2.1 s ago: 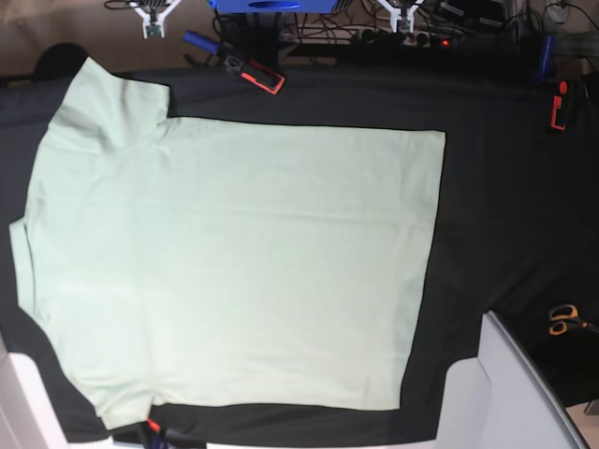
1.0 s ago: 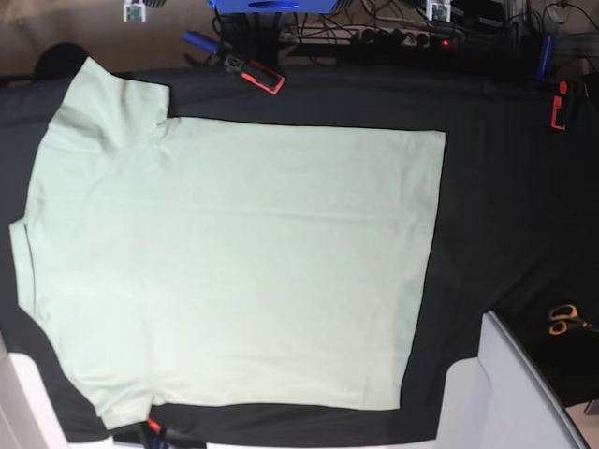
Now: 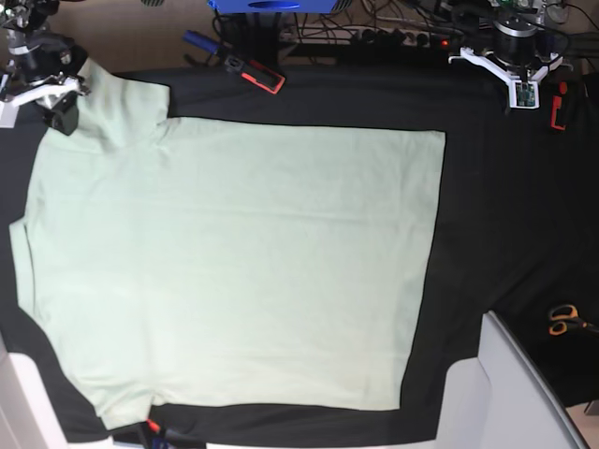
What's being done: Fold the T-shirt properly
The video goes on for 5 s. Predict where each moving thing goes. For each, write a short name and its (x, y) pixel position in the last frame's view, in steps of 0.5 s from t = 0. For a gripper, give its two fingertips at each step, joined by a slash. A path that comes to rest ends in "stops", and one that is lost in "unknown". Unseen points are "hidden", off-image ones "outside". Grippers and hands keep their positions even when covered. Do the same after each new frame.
robot's left gripper: (507, 102)/(506, 102) (513, 107)/(500, 106) (511, 106)/(499, 105) (508, 105)/(495, 106) (478, 118)/(450, 124) (451, 128)/(424, 136) (433, 138)/(406, 145) (420, 138)/(416, 139) (416, 132)/(415, 133) (417, 145)/(416, 145) (409, 172)/(407, 172)
robot's right gripper: (74, 128)/(65, 123) (66, 116)/(45, 99) (86, 117)/(65, 102) (93, 105)/(90, 103) (92, 104)/(91, 103) (91, 103)/(90, 103) (91, 103)/(90, 103) (91, 103)/(90, 103) (86, 105)/(86, 105) (84, 125)/(83, 125) (59, 165)/(58, 165)

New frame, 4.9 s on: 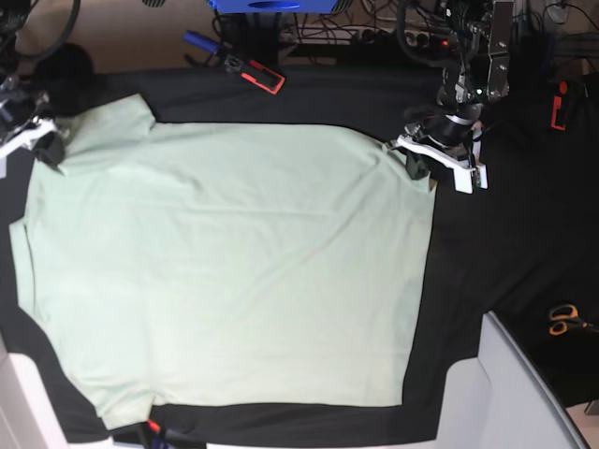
pale green T-shirt: (219, 259) (216, 271) (214, 284) (212, 297) (214, 301) (216, 303) (217, 305) (218, 306) stops
robot's left gripper: (410, 168)/(408, 168) (407, 202)/(405, 202) (408, 229)/(406, 229) (433, 243)/(431, 243) (431, 258)/(429, 259) (435, 261)/(433, 261) (419, 271)/(417, 272) (420, 278)/(419, 278) (422, 281)/(420, 281) (423, 282)/(422, 282) (418, 285)/(416, 285)
robot's right gripper: (61, 157)/(60, 157) (43, 187)/(42, 187) (46, 191)/(45, 191) (42, 204)/(41, 203) (46, 234)/(45, 233) (74, 252)/(73, 252) (73, 260)/(72, 260) (66, 275)/(65, 275) (76, 280)/(75, 280) (86, 289)/(84, 289) (86, 291)/(84, 291)

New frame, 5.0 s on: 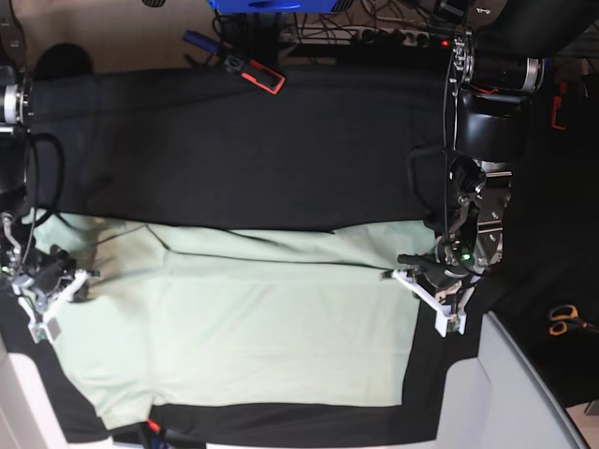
robot's left gripper: (418, 285)/(416, 285) (419, 286)/(408, 286) (443, 313)/(397, 315) (464, 206)/(425, 210) (427, 189)/(401, 206) (449, 195)/(428, 218) (447, 219)/(427, 243) (424, 226)/(402, 249) (415, 235)/(404, 248) (408, 235)/(407, 236) (408, 235)/(407, 236)
robot's right gripper: (86, 291)/(84, 291) (90, 299)/(89, 299) (71, 318)/(38, 308) (30, 215)/(12, 189) (43, 196)/(23, 172) (56, 180)/(37, 157) (57, 180)/(38, 157) (56, 177)/(38, 154) (56, 180)/(38, 157) (54, 231)/(45, 204) (46, 243)/(39, 214)

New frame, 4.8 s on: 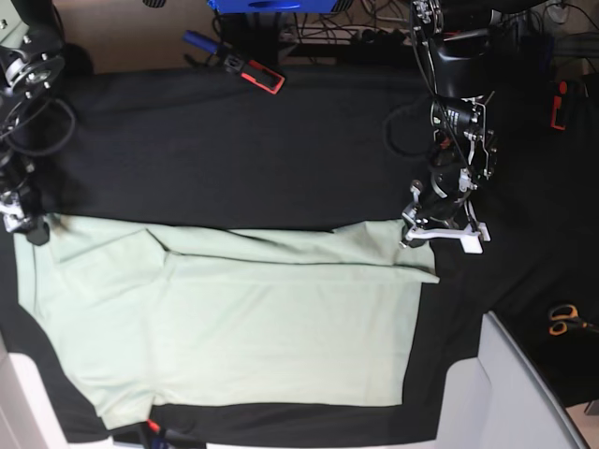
pale green T-shirt: (218, 311) (218, 311) (219, 311) (221, 293) (223, 275) (226, 252) (228, 229) (235, 215) (241, 205) stops
robot's left gripper: (408, 235)/(407, 236) (412, 231)/(411, 232) (415, 230)/(414, 231) (419, 218)/(417, 219) (431, 188)/(430, 188) (434, 165)/(432, 166) (440, 138)/(438, 139) (457, 109)/(456, 109) stops
robot's right gripper: (47, 238)/(40, 209) (58, 244)/(52, 230) (51, 239)/(51, 238) (46, 219)/(46, 218) (41, 196)/(41, 195) (41, 169)/(41, 168) (43, 143)/(42, 143) (54, 127)/(53, 126) (55, 120)/(54, 120) (55, 115)/(54, 114) (58, 115)/(56, 114)

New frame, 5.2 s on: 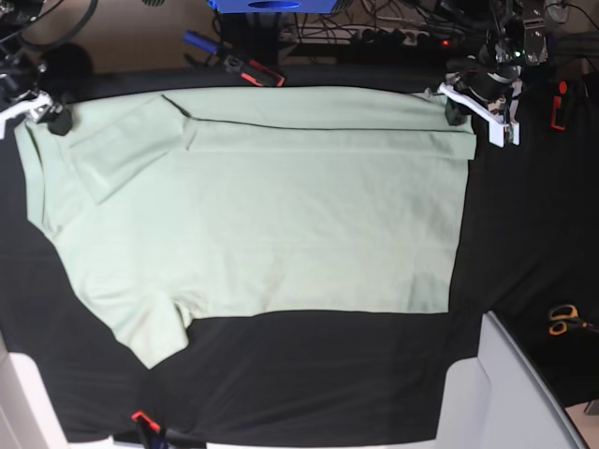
pale green T-shirt: (241, 203) (246, 202) (256, 198) stops
robot's left gripper: (459, 108)/(449, 109) (498, 86)/(481, 90) (524, 102)/(507, 108) (534, 145)/(516, 151) (495, 211)/(475, 214) (504, 203)/(485, 206) (508, 195)/(489, 197) (508, 198)/(489, 201) (508, 198)/(489, 201) (505, 237)/(485, 242) (477, 271)/(447, 280)
robot's right gripper: (69, 124)/(56, 113) (47, 100)/(31, 81) (31, 102)/(13, 84) (14, 162)/outside (44, 261)/(19, 253) (94, 284)/(64, 271) (105, 282)/(73, 271) (100, 281)/(75, 272) (118, 281)/(95, 276) (106, 282)/(104, 282) (106, 280)/(105, 280)

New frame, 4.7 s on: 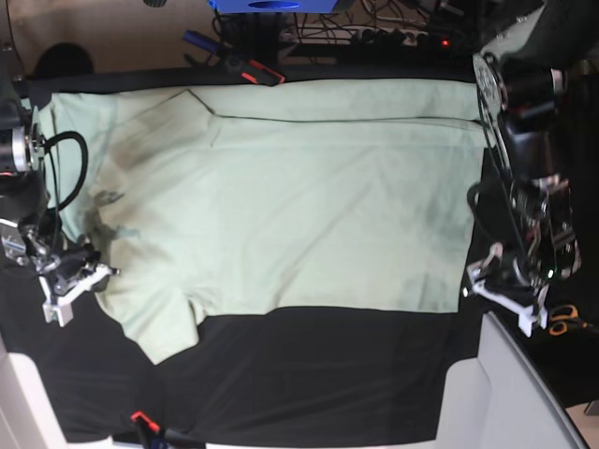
pale green T-shirt: (257, 198) (257, 198) (259, 198) (260, 198) (260, 198) (259, 196) (257, 191) (256, 186) (255, 178) stops
robot's left gripper: (505, 268)/(475, 280) (477, 273)/(448, 283) (463, 271)/(432, 281) (452, 270)/(448, 272) (446, 271)/(444, 272) (454, 275)/(452, 275) (467, 264)/(465, 264) (466, 253)/(463, 253) (464, 216)/(462, 216) (465, 209)/(462, 209) (466, 228)/(464, 228)
robot's right gripper: (106, 282)/(105, 282) (100, 277)/(99, 277) (103, 277)/(102, 277) (103, 277)/(102, 277) (95, 284)/(94, 284) (92, 284)/(90, 284) (84, 277)/(83, 277) (83, 257)/(81, 257) (80, 247)/(79, 247) (96, 227)/(95, 227) (97, 228)/(95, 228)

